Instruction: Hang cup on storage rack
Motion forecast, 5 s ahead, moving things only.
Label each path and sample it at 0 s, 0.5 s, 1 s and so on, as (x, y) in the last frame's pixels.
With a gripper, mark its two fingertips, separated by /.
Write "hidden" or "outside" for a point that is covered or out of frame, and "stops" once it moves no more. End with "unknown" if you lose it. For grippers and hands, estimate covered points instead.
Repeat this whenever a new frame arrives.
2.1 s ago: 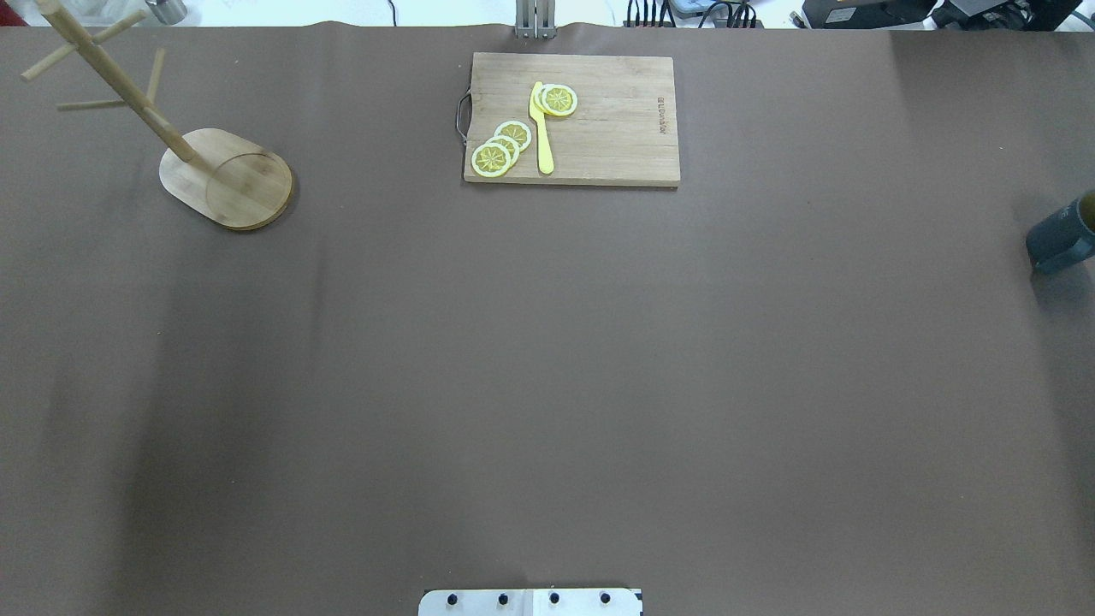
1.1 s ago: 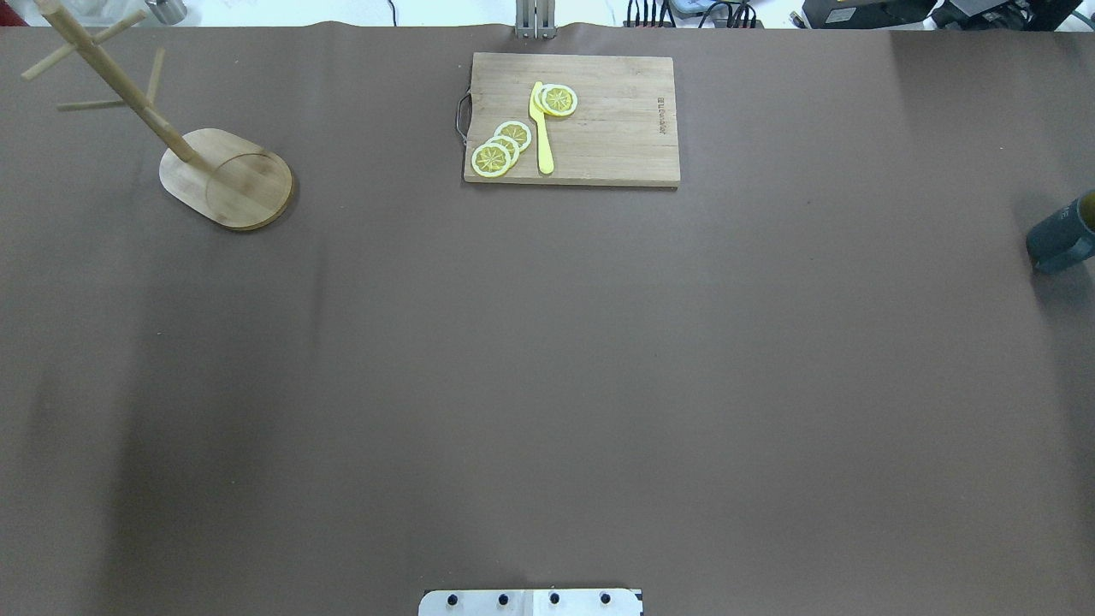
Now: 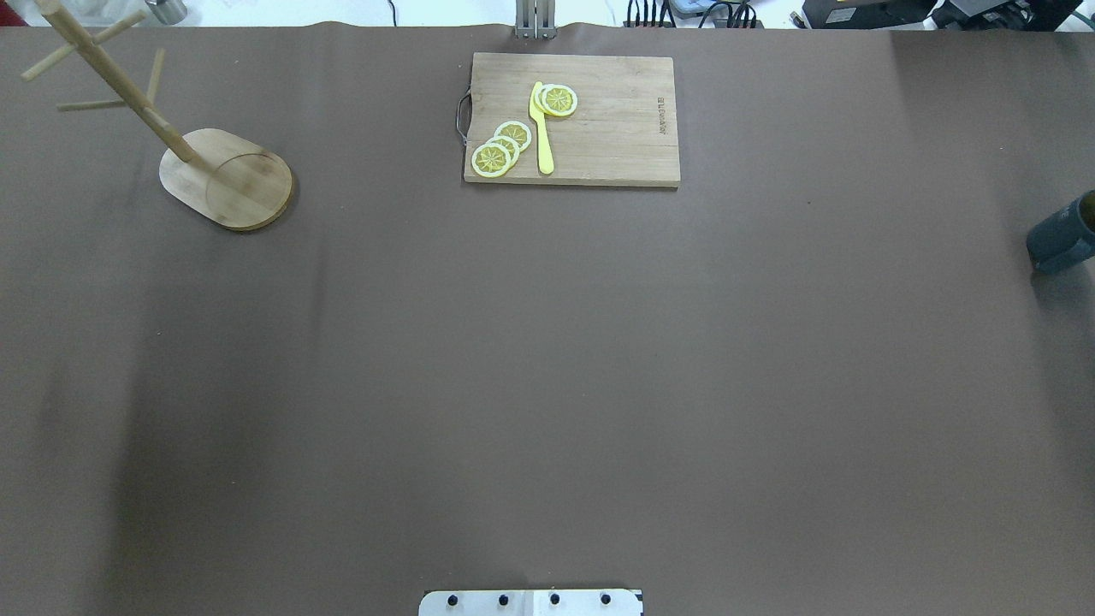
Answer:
blue mug: (1066, 234) (1066, 234) (1066, 234) (1066, 234) (1066, 234) (1061, 228) (1053, 218) (1024, 208) (836, 202) (605, 257) (552, 293)
robot's right gripper: outside outside (1074, 191)/outside outside outside outside outside (1048, 188)/(1051, 188) (875, 197)/(877, 197) (642, 256)/(645, 256) (548, 290)/(551, 290)

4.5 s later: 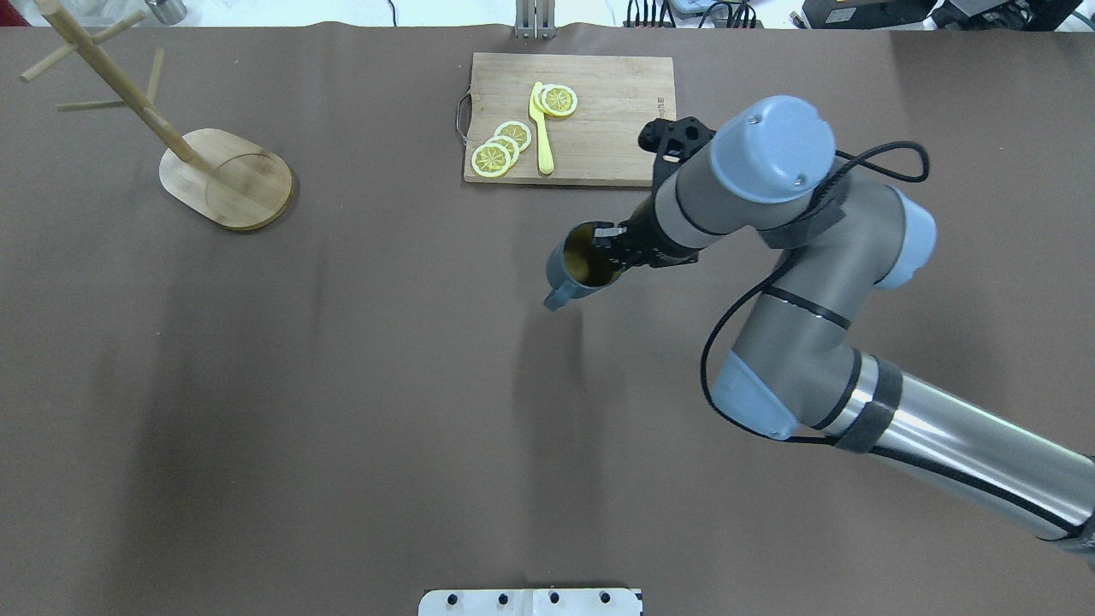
blue mug: (583, 262) (549, 296) (517, 329) (523, 335) stops
robot's left gripper: outside outside outside outside outside (31, 167)/(70, 177) (212, 162)/(253, 183) (326, 214)/(374, 239) (384, 304)/(436, 335) (432, 348)/(484, 380) (457, 355)/(506, 386)
robot's right gripper: (628, 260)/(631, 261) (545, 292)/(548, 292) (550, 324)/(553, 324) (552, 332)/(564, 332) (542, 299)/(596, 300) (671, 221)/(735, 223) (819, 181)/(880, 173) (876, 165)/(936, 154) (886, 162)/(945, 150) (899, 157)/(957, 145) (900, 156)/(958, 145)

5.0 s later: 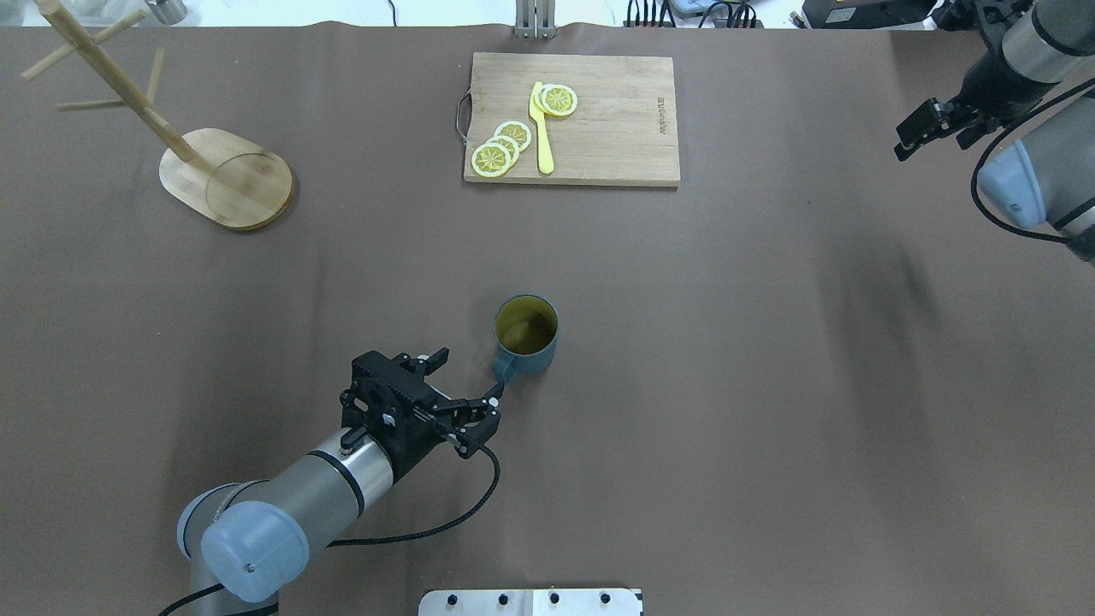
blue mug: (525, 337) (525, 337) (525, 337) (528, 335) (534, 331) (537, 314) (520, 257) (428, 165) (322, 78) (254, 12) (205, 0)
robot's left gripper: (456, 355)/(505, 386) (470, 356)/(517, 386) (472, 353)/(515, 380) (484, 352)/(524, 377) (495, 351)/(525, 368) (518, 344)/(530, 351) (495, 276)/(508, 281) (409, 184)/(419, 180) (273, 77)/(277, 64) (235, 33)/(230, 15) (191, 2)/outside

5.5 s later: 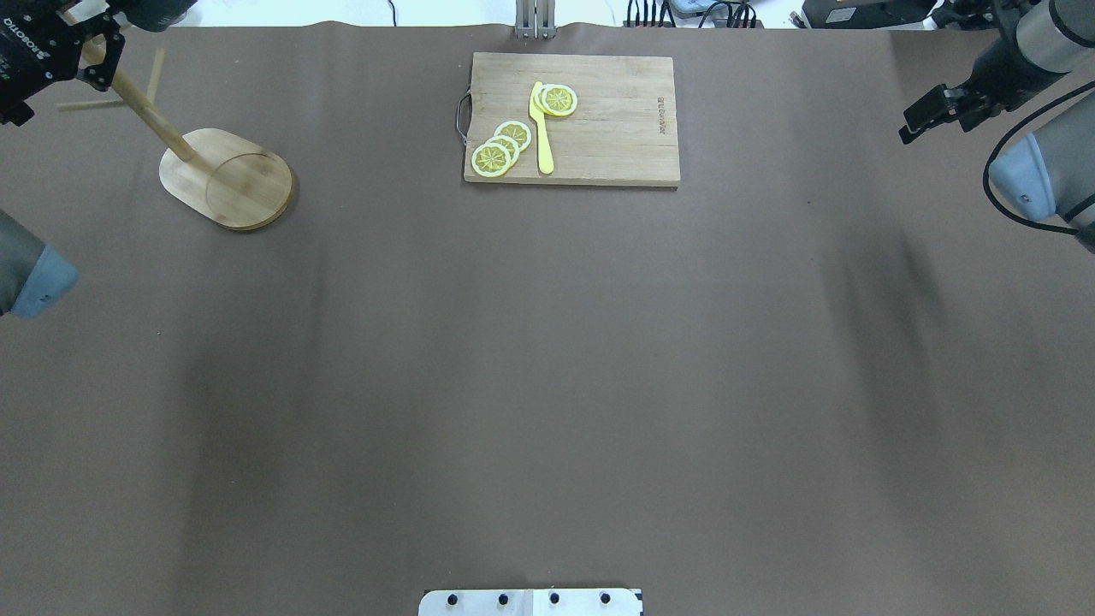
blue mug: (156, 0) (156, 8) (146, 29) stops
robot's left gripper: (145, 3)/outside (137, 19)/(123, 3) (122, 47)/(108, 32) (130, 70)/(87, 24) (133, 79)/(66, 6) (128, 119)/(82, 47) (101, 141)/(87, 93) (56, 142)/(75, 120) outside/(37, 128) outside outside
robot's right gripper: (905, 139)/(961, 127) (904, 137)/(960, 124) (902, 134)/(959, 122) (901, 131)/(958, 119) (903, 132)/(960, 120) (912, 131)/(970, 120) (918, 130)/(976, 119) (987, 114)/(1050, 105) (1087, 108)/outside outside outside

